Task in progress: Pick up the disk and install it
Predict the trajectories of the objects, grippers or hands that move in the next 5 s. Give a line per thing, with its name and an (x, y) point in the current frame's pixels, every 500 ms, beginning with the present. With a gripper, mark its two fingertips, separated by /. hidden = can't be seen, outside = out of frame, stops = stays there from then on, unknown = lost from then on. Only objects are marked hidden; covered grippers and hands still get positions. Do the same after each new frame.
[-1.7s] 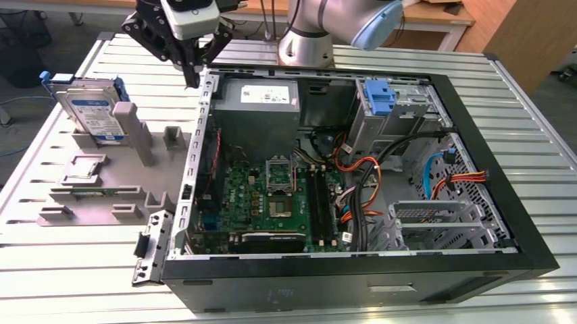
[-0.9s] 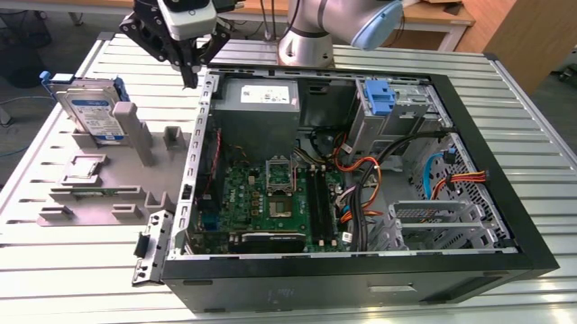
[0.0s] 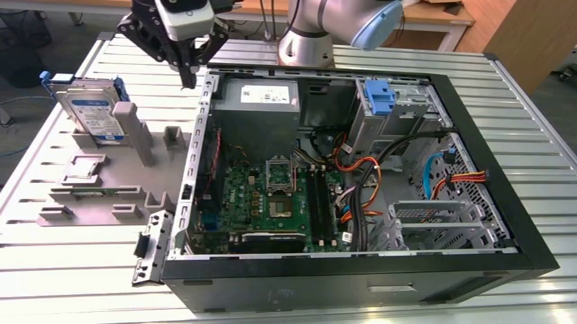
gripper: (192, 88)/(192, 88) (191, 88)/(191, 88) (190, 89)/(190, 89) (189, 89)/(189, 89) (188, 89)/(187, 89) (186, 89)/(186, 89) (184, 89)/(184, 89) stops

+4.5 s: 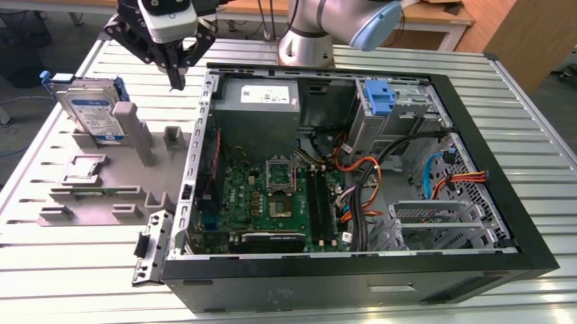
gripper: (181, 90)/(181, 90) (180, 90)/(180, 90) (177, 90)/(177, 90) (174, 91)/(174, 91) (173, 91)/(173, 91) stops

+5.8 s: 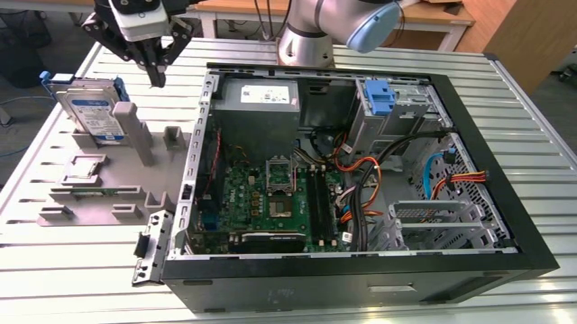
gripper: (161, 88)/(161, 88) (152, 86)/(152, 86) (146, 85)/(146, 85) (142, 84)/(142, 84) (142, 84)/(142, 84) (142, 84)/(142, 84) (140, 84)/(140, 84) (136, 83)/(136, 83) (131, 81)/(131, 81) (126, 79)/(126, 79) (126, 79)/(125, 79)

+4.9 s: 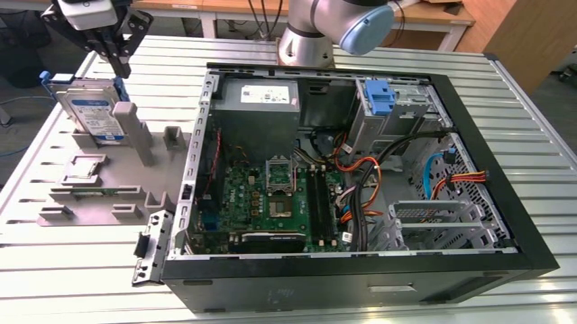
gripper: (126, 79)/(125, 79) (126, 79)/(125, 79) (125, 79)/(125, 79) (120, 78)/(120, 78) (114, 77)/(114, 77) (110, 76)/(110, 76) (98, 75)/(98, 75) (83, 75)/(82, 75) (67, 76)/(67, 76) (61, 76)/(61, 76) (60, 76)/(59, 76)

